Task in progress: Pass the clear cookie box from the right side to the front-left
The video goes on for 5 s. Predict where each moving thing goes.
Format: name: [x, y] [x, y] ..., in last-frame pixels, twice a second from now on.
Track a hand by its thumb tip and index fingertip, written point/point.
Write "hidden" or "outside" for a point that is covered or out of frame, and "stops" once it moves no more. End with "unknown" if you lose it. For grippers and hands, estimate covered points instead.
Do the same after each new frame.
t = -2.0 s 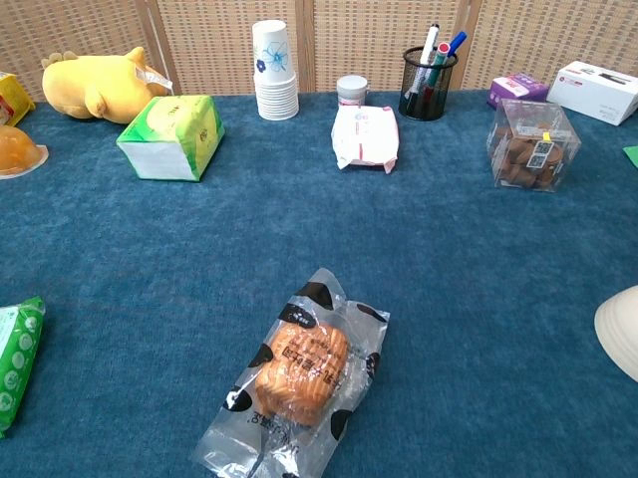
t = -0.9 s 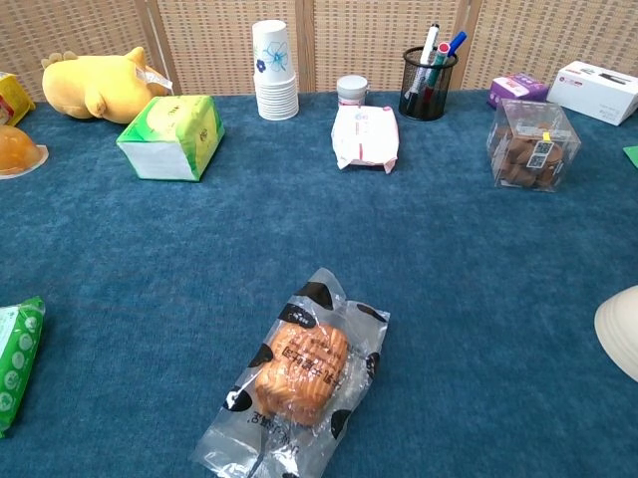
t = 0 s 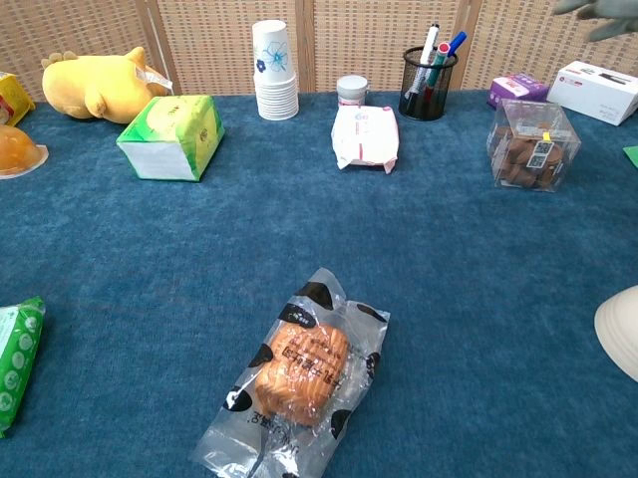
clear cookie box: [532, 145] [532, 145] [532, 145] [532, 145] [519, 164] [489, 209] [482, 219] [482, 219] [464, 224] [418, 235] [409, 237]
right robot hand: [588, 38]/[553, 12] [551, 47]/[532, 31] [542, 71]/[531, 60] [530, 92]/[526, 83] [501, 110]/[495, 103] [457, 141]/[444, 116] [510, 133]/[491, 91] [564, 176]/[528, 127] [509, 197]/[469, 145] [433, 200]/[395, 143] [496, 195]/[428, 111]

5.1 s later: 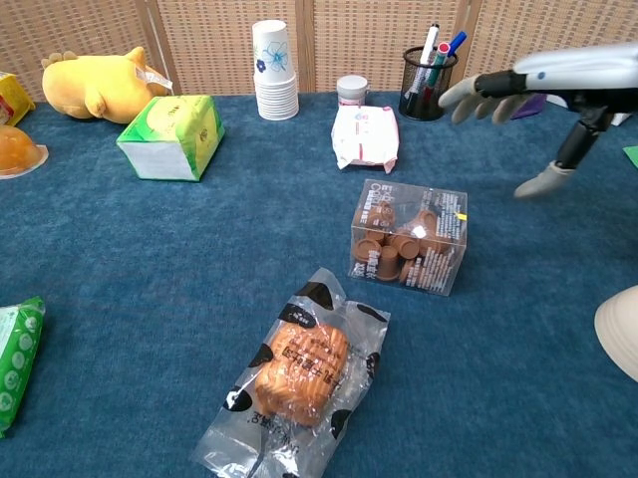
clear cookie box: [409, 237] [409, 237] [393, 234] [357, 225] [312, 215] [293, 212] stops
right robot hand: [515, 194]/[440, 103] [503, 224]/[422, 130] [456, 233]/[378, 143] [405, 228]/[333, 140] [350, 222]/[284, 134] [360, 194]/[300, 103] [494, 143]/[444, 37] outside outside outside outside
left robot hand: outside outside outside outside outside outside outside outside [111, 194]/[169, 128] [198, 200]/[258, 137] [284, 207]/[339, 147]

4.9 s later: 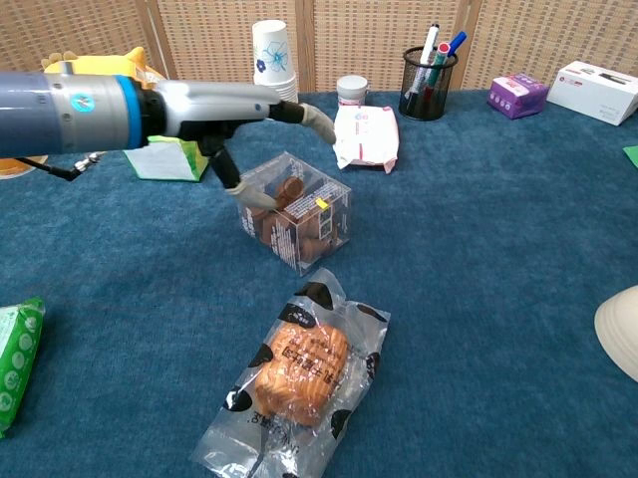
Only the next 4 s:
clear cookie box: [293, 212] [295, 213] [263, 216] [205, 255] [163, 299] [141, 339] [138, 347] stops
left robot hand: [275, 205]/[333, 141] [318, 214]/[364, 168] [280, 211]/[314, 188] [217, 251]/[261, 222] [161, 299]/[224, 260] [121, 344]/[202, 296] [132, 258]/[196, 208] outside outside

